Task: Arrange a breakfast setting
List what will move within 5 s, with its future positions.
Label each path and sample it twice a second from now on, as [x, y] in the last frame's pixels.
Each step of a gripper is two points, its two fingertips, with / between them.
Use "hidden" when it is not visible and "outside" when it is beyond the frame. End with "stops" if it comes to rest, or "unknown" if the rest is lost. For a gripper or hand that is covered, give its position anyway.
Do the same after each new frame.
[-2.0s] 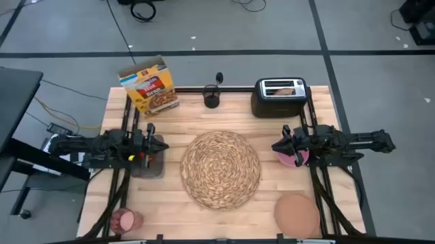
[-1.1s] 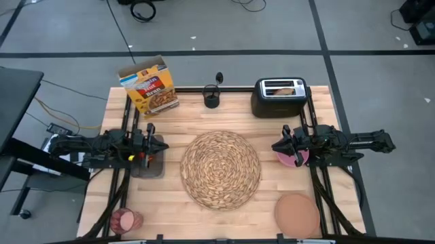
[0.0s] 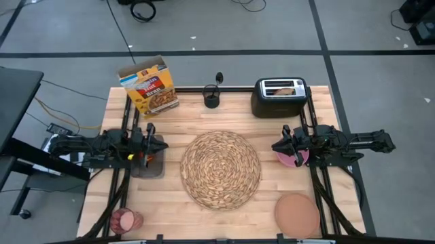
robot's left gripper: [168, 145]/[168, 146] [161, 128]/[161, 128] [188, 133]/[188, 134] [207, 134]/[208, 139] [197, 152]/[199, 159] [169, 167]/[172, 175] [147, 159]/[149, 167] [143, 147]/[156, 150] [137, 154]/[151, 151] [138, 153]/[150, 148] [152, 154]/[165, 150]
robot's right gripper: [271, 148]/[270, 146] [271, 148]/[270, 146] [273, 142]/[272, 140] [273, 140]/[272, 139] [258, 159]/[258, 157] [246, 175]/[246, 173] [246, 176]/[246, 174] [245, 175]/[246, 172] [251, 167]/[251, 161] [254, 164]/[254, 154] [254, 161]/[254, 149]

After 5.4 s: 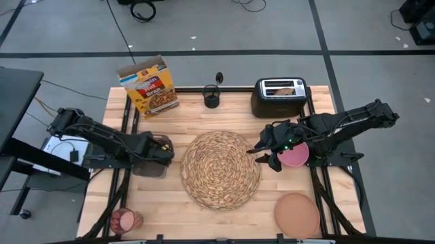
robot's left gripper: [152, 154]/[164, 150] [152, 150]/[164, 145] [152, 148]/[164, 144] [149, 148]/[164, 142] [153, 153]/[166, 146] [146, 153]/[160, 148] [144, 155]/[158, 149] [144, 154]/[157, 148] [144, 155]/[160, 149] [149, 150]/[161, 144] [158, 129]/[173, 129]
robot's right gripper: [255, 162]/[254, 149] [257, 165]/[257, 153] [256, 162]/[256, 150] [256, 162]/[256, 150] [258, 160]/[257, 148] [257, 159]/[256, 147] [257, 159]/[256, 147] [257, 160]/[256, 146] [257, 160]/[257, 146] [256, 159]/[255, 144] [255, 155]/[254, 138]

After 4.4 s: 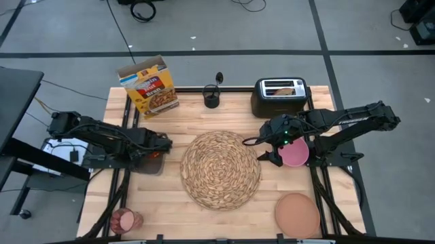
red apple: [153, 150] hidden hidden [198, 137] [201, 143] [200, 144] [199, 142] [199, 140] [195, 138] [201, 138] [200, 141]
robot's left gripper: [147, 151]/[160, 145] [156, 135]/[170, 134] [186, 124]/[195, 133] [201, 128]/[209, 141] [202, 136]/[211, 149] [201, 136]/[209, 149] [201, 133]/[210, 146] [200, 133]/[209, 147] [191, 133]/[200, 147] [187, 138]/[194, 152] [177, 142]/[183, 156]
robot's right gripper: [257, 160]/[256, 145] [255, 154]/[253, 137] [240, 161]/[240, 144] [211, 146]/[216, 130] [198, 143]/[201, 134] [198, 141]/[200, 134] [199, 137]/[199, 137] stops

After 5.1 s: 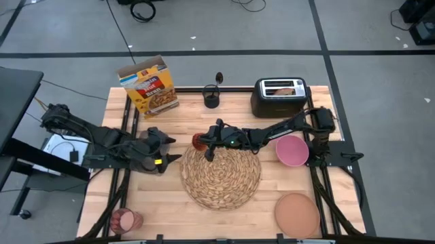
robot's right gripper: [197, 137]/[197, 137] [196, 140]/[197, 139] [196, 143]/[197, 141] [197, 142]/[197, 142] [199, 143]/[200, 142] [199, 145]/[200, 140] [199, 140]/[201, 135] [223, 146]/[225, 140] [256, 154]/[259, 149] [274, 151]/[278, 147] [275, 159]/[280, 156]

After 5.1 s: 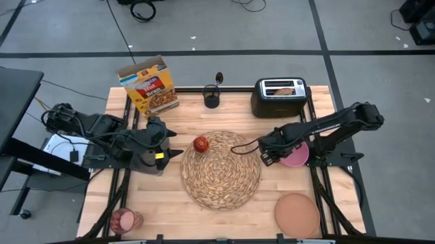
pink bowl: [292, 151] [265, 154] [238, 157] [224, 163] stops
terracotta plate: [297, 216] [297, 216] [297, 216] [297, 216] [297, 216] [297, 216] [297, 216] [297, 216] [297, 216] [294, 212] [290, 207]
robot's left gripper: [178, 135]/[183, 151] [177, 137]/[182, 153] [176, 143]/[180, 159] [176, 142]/[181, 158] [176, 142]/[181, 158] [177, 143]/[182, 159] [175, 156]/[177, 174] [174, 182]/[169, 203] [178, 185]/[176, 206] [178, 181]/[177, 202] [177, 179]/[177, 201]
robot's right gripper: [276, 159]/[280, 157] [280, 156]/[280, 156] [245, 171]/[245, 171] [237, 175]/[237, 175] [236, 176]/[234, 174] [244, 180]/[240, 176] [269, 214]/[273, 210] [279, 225]/[284, 222] [276, 216]/[282, 214] [273, 216]/[277, 215] [279, 216]/[279, 215]

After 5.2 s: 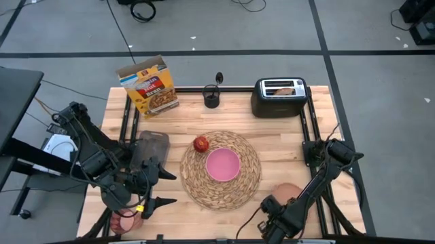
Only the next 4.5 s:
terracotta plate: [288, 205] [245, 218] [210, 214] [199, 201] [199, 193] stops
robot's left gripper: [177, 179]/[177, 201] [177, 180]/[177, 200] [179, 176]/[180, 196] [182, 171]/[184, 190] [182, 170]/[185, 189] [182, 172]/[185, 190] [182, 169]/[185, 187] [179, 179]/[182, 194] [137, 218]/[144, 233] [126, 214]/[137, 228]
robot's right gripper: [276, 218]/[276, 218] [255, 243]/[254, 242] [230, 225]/[229, 225] [217, 209]/[216, 209] [217, 202]/[216, 202] [212, 204]/[209, 199] [226, 176]/[226, 169] [235, 187]/[236, 180] [247, 207]/[248, 199] [247, 212]/[248, 205]

